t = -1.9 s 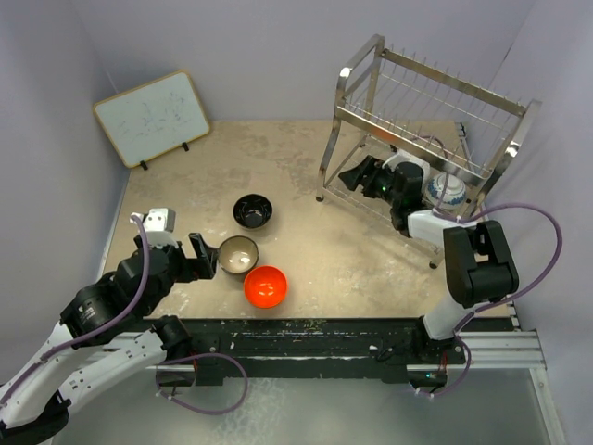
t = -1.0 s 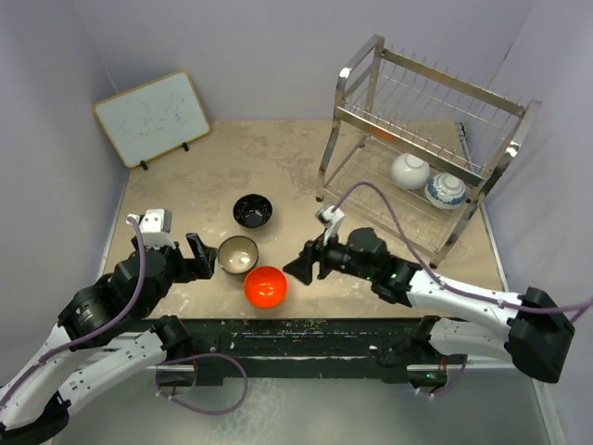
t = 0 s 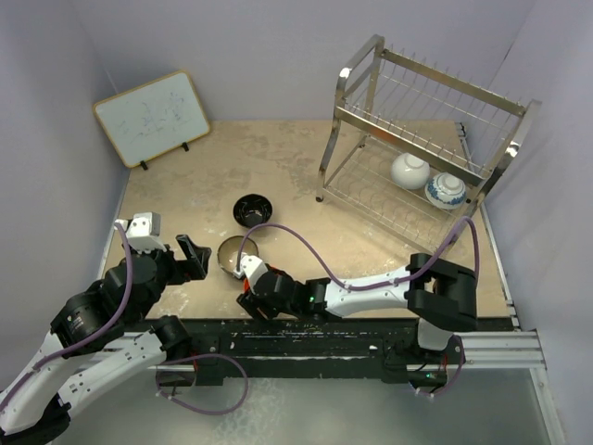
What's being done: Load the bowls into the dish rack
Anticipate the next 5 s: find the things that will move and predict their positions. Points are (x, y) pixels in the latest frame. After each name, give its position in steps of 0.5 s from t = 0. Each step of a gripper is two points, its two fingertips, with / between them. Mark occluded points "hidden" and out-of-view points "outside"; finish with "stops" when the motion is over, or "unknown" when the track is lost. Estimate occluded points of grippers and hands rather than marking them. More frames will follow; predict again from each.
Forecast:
orange bowl: (265, 286) hidden (268, 291) (268, 291) (269, 291) (270, 289) (277, 279) (287, 259) (303, 246) (317, 226) (331, 201)
robot's right gripper: (249, 311)/(263, 292) (258, 299)/(260, 297) (255, 281)/(261, 274) (245, 312)/(258, 292) (253, 311)/(262, 297) (256, 309)/(264, 298) (260, 301)/(260, 301) (274, 268)/(274, 268) (291, 249)/(291, 249) (309, 222)/(309, 222) (330, 193)/(330, 193)

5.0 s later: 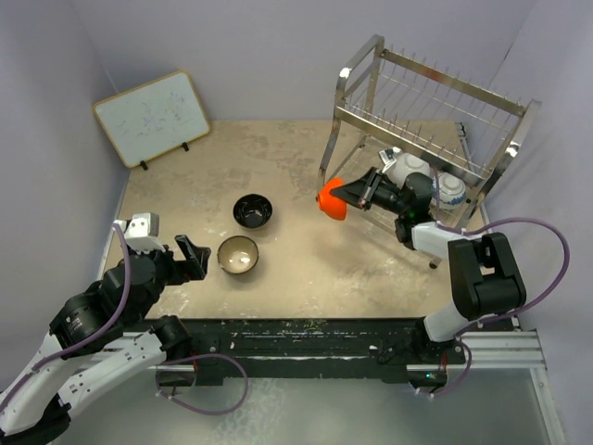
orange bowl: (332, 199) (343, 179) (347, 172) (348, 172) (352, 177) (354, 179) (359, 182) (363, 187) (364, 188) (364, 184) (363, 176)
robot's right gripper: (331, 191)/(331, 191) (343, 168)/(343, 168) (346, 162)/(346, 162) (349, 161)/(349, 161) (354, 167)/(354, 168) (359, 169)/(360, 171) (369, 170)/(374, 180) (378, 173)/(388, 189) (372, 169)/(383, 183) (362, 179)/(372, 190) (353, 178)/(362, 189)

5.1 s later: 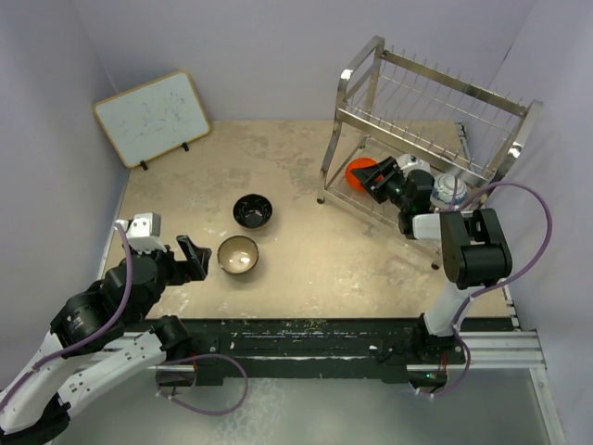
orange bowl: (363, 174) (367, 168) (369, 165) (369, 165) (371, 163) (374, 159) (376, 156) stops
robot's right gripper: (353, 171)/(361, 182) (354, 151)/(362, 162) (360, 137)/(372, 147) (354, 145)/(366, 153) (349, 154)/(362, 162) (351, 142)/(365, 149) (343, 149)/(357, 153) (345, 174)/(358, 179) (330, 215)/(342, 216) (282, 253)/(298, 244) (239, 250)/(258, 236)

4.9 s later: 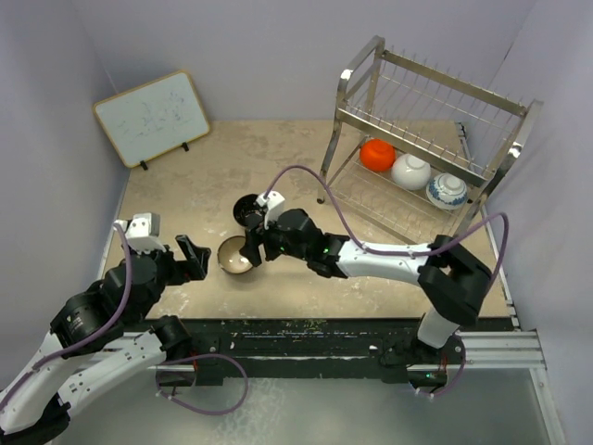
black bowl with tan outside: (252, 211) (252, 211) (252, 211) (252, 211) (252, 211) (252, 211) (254, 212) (264, 215) (278, 228) (303, 222) (320, 202)
robot's right gripper: (241, 250)/(260, 236) (222, 275)/(236, 256) (226, 280)/(239, 260) (228, 268)/(243, 246) (251, 217)/(273, 204) (229, 224)/(247, 209) (236, 221)/(243, 216) (253, 219)/(253, 219) (267, 230)/(268, 230) (299, 216)/(299, 216) (321, 194)/(321, 194)

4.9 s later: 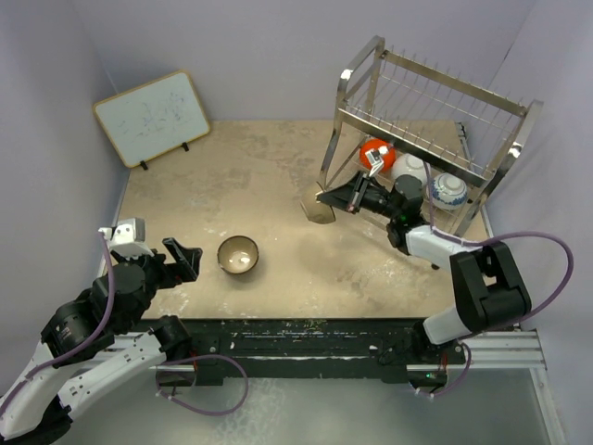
black bowl with tan outside: (318, 204) (338, 191) (348, 173) (354, 172) (359, 171) (363, 174) (362, 181) (365, 185) stops
robot's right gripper: (318, 196)/(318, 196) (342, 181)/(342, 181) (354, 162)/(354, 162) (354, 163)/(354, 163) (365, 163)/(365, 163) (374, 171)/(374, 173) (375, 176)/(375, 182) (378, 175)/(381, 188) (386, 170)/(395, 184) (368, 166)/(379, 176) (347, 165)/(360, 173)

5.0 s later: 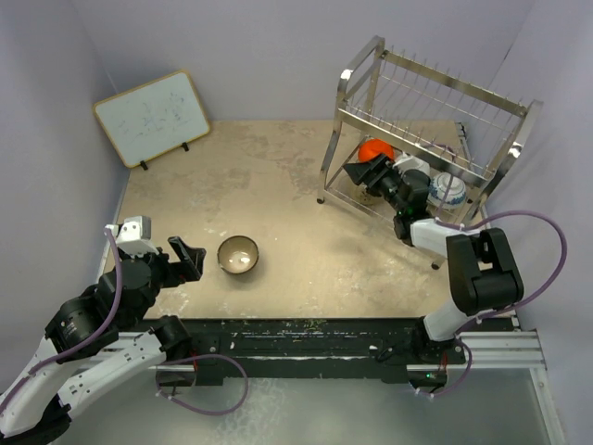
black bowl with tan outside: (368, 187) (372, 185) (381, 184) (381, 184) (379, 186) (377, 186) (376, 186) (376, 186) stops
robot's right gripper: (346, 165)/(359, 173) (345, 165)/(359, 175) (370, 172)/(384, 188) (370, 171)/(387, 185) (354, 158)/(371, 170) (351, 150)/(367, 164) (370, 158)/(383, 178) (375, 158)/(393, 174) (368, 157)/(388, 168) (366, 165)/(383, 174) (353, 175)/(369, 180)

